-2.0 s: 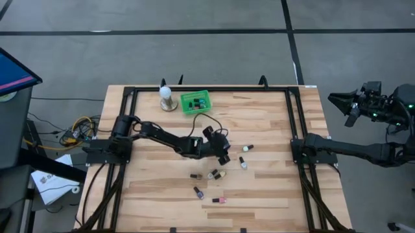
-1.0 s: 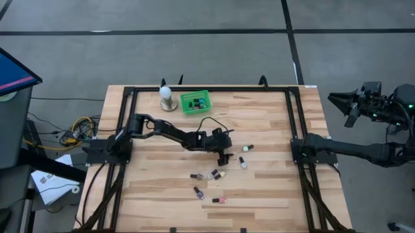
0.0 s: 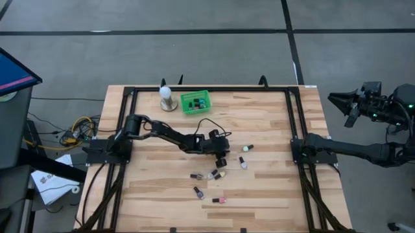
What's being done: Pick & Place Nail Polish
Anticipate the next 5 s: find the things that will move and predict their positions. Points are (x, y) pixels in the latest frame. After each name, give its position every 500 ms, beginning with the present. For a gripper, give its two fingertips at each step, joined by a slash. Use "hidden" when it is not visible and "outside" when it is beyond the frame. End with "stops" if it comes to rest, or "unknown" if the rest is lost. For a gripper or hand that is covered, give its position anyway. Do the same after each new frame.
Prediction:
robot's left gripper: (227, 146)/(228, 150) (213, 110)/(215, 113) (197, 96)/(199, 99) (197, 98)/(199, 101) (197, 97)/(199, 101) (196, 95)/(200, 101) (199, 90)/(204, 99) (182, 80)/(188, 89) (181, 82)/(186, 91) stops
robot's right gripper: (328, 97)/(330, 95) (328, 96)/(330, 94) (330, 93)/(332, 91) (333, 88)/(334, 86) (333, 88)/(334, 86) (333, 88)/(334, 86) (303, 99)/(305, 96) (265, 122)/(266, 116) (252, 145)/(251, 138) (249, 151)/(248, 144) (248, 146)/(248, 144)

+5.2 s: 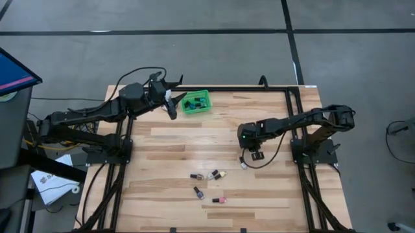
robot's left gripper: (181, 83)/(186, 92) (180, 83)/(185, 92) (170, 80)/(176, 89) (168, 80)/(173, 88) (168, 80)/(173, 88) (167, 80)/(173, 89) (167, 83)/(172, 91) stops
robot's right gripper: (247, 146)/(247, 144) (232, 123)/(232, 121) (202, 105)/(202, 103) (200, 104)/(200, 102) (200, 104)/(200, 101) (218, 99)/(220, 94) (247, 129)/(254, 123) (243, 158)/(250, 151) (238, 165)/(244, 158) (243, 162)/(244, 161) (233, 140)/(234, 139)

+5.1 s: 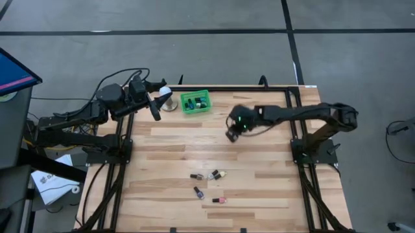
robot's right gripper: (229, 131)/(230, 130) (203, 108)/(204, 106) (195, 103)/(196, 102) (199, 98)/(200, 96) (198, 102)/(199, 101) (197, 102)/(198, 98) (216, 101)/(215, 95) (248, 137)/(246, 131) (241, 167)/(236, 157) (226, 179)/(221, 170) (222, 180)/(217, 173)

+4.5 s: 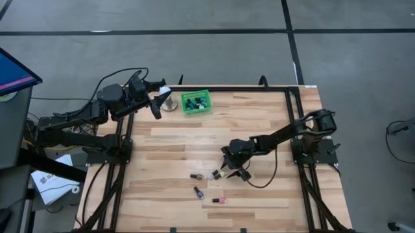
pale yellow nail polish bottle: (220, 175) (220, 175) (219, 172) (221, 155) (205, 123) (193, 102) hidden hidden hidden hidden (190, 106)
robot's left gripper: (165, 82)/(171, 91) (165, 83)/(171, 92) (166, 84)/(171, 92) (165, 84)/(171, 92) (165, 84)/(171, 92) (165, 83)/(171, 92) (165, 83)/(171, 91) (165, 83)/(171, 91) (165, 83)/(171, 91) (165, 83)/(171, 91) (175, 105)/(178, 113)
robot's right gripper: (226, 179)/(221, 170) (222, 180)/(217, 173) (221, 178)/(219, 174) (223, 165)/(222, 161) (202, 123)/(202, 119) (184, 107)/(185, 103) (186, 103)/(188, 100) (186, 103)/(188, 99) (186, 103)/(188, 99) (189, 84)/(192, 77) (257, 62)/(258, 56)

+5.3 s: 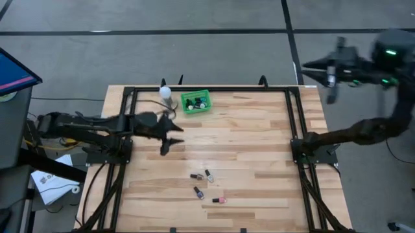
taupe nail polish bottle: (196, 177) (196, 177) (196, 177) (196, 177) (198, 176) (199, 173) (199, 172) (199, 172) (198, 165) (197, 159) (195, 121)
robot's left gripper: (184, 132)/(184, 141) (193, 152)/(191, 161) (195, 167)/(193, 176) (197, 169)/(195, 178) (198, 171)/(197, 178) (197, 173)/(197, 175) (196, 173)/(197, 175) (197, 171)/(197, 174) (197, 171)/(197, 173) (196, 162)/(196, 164) (194, 119)/(195, 121)
robot's right gripper: (300, 72)/(301, 67) (328, 94)/(329, 90) (306, 107)/(306, 106) (292, 114)/(292, 114) (292, 114)/(292, 114) (290, 118)/(290, 118) (271, 127)/(271, 127) (264, 143)/(264, 143) stops

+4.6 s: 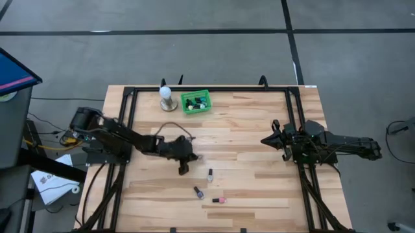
taupe nail polish bottle: (197, 157) (194, 112) (197, 99) (200, 101) stops
robot's left gripper: (197, 157)/(197, 159) (192, 111)/(193, 113) (197, 98)/(199, 100) (199, 103)/(200, 104) (198, 105)/(199, 106) (196, 102)/(201, 107) (211, 126)/(212, 136) (216, 164)/(212, 174) (216, 172)/(209, 184) (217, 171)/(211, 182) (215, 171)/(211, 178)

